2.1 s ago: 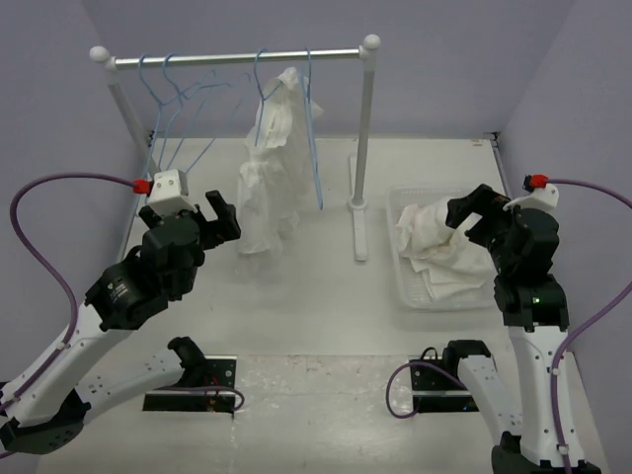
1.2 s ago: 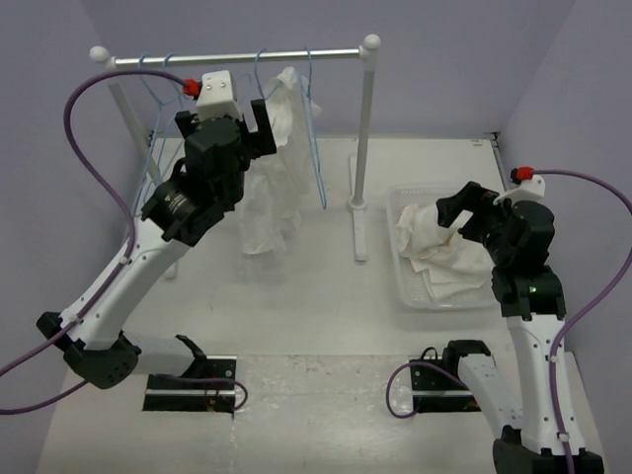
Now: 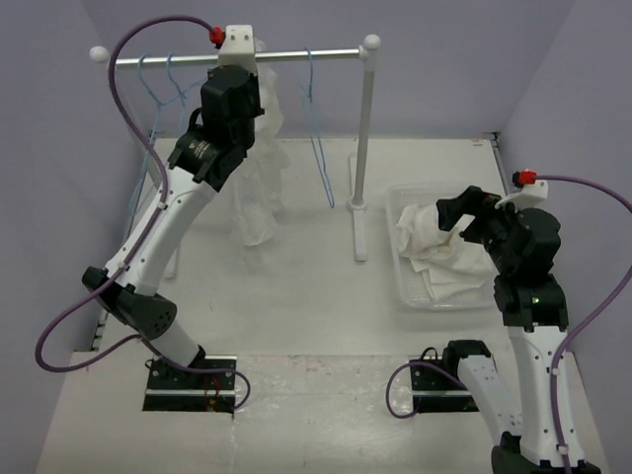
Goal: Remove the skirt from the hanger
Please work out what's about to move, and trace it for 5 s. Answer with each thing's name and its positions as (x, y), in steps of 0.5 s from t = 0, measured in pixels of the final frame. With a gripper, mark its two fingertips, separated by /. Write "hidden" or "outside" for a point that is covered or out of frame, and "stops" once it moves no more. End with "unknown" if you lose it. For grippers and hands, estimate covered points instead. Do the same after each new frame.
white skirt: (257, 153) (253, 191) (275, 239) (287, 246) (291, 240) (296, 239) (295, 247) (294, 259) stops
blue wire hanger: (245, 97) (221, 145) (247, 193) (261, 200) (263, 186) (265, 173) (257, 168) (243, 161) (236, 177) (227, 182) (242, 152)
robot's left gripper: (242, 82)/(242, 82) (231, 142)/(231, 142) (250, 177)/(250, 177) (255, 175)/(255, 175) (255, 166)/(255, 166) (263, 162)/(263, 162) (247, 161)/(247, 161) (227, 130)/(227, 130) (243, 150)/(243, 150) (234, 131)/(234, 131) (251, 82)/(251, 82)
robot's right gripper: (440, 200)/(476, 208) (433, 217)/(470, 216) (366, 291)/(387, 258) (299, 288)/(324, 256) (299, 273)/(299, 272) (317, 289)/(317, 289) (322, 294)/(322, 293) (334, 310)/(335, 309) (313, 299)/(344, 287) (342, 292)/(373, 280) (354, 278)/(387, 270)

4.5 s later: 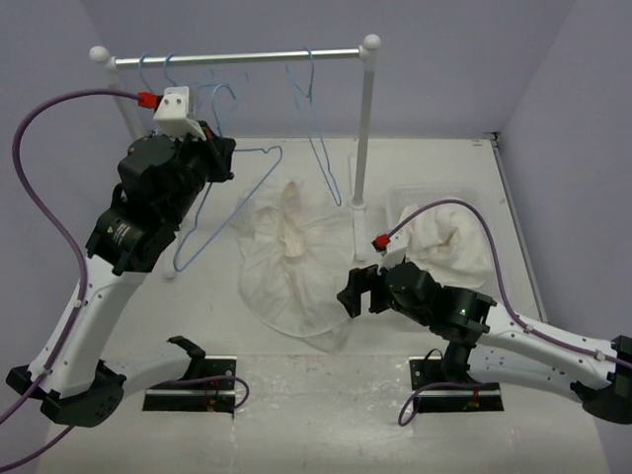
white skirt: (295, 263) (295, 263) (295, 263) (295, 263) (297, 265) (358, 272) (434, 228) (455, 215) (449, 241) (455, 252) (460, 259)
blue wire hanger: (225, 185) (241, 155) (254, 130) (254, 130) (249, 125) (250, 124) (253, 122) (258, 122) (256, 125) (258, 127) (264, 129)
robot's left gripper: (233, 140)/(233, 140) (251, 84)/(251, 84) (222, 105)/(266, 102) (207, 154)/(250, 149) (188, 203)/(228, 199) (198, 204)/(237, 203) (200, 199)/(239, 199) (207, 198)/(246, 199) (215, 198)/(254, 198) stops
robot's right gripper: (339, 294)/(369, 282) (354, 278)/(387, 270) (351, 281)/(384, 271) (311, 287)/(341, 272) (301, 280)/(304, 278) (362, 246)/(363, 245) (475, 167)/(476, 167) (507, 163)/(508, 163) (454, 198)/(455, 199) (427, 242)/(427, 242) (417, 215)/(446, 233)

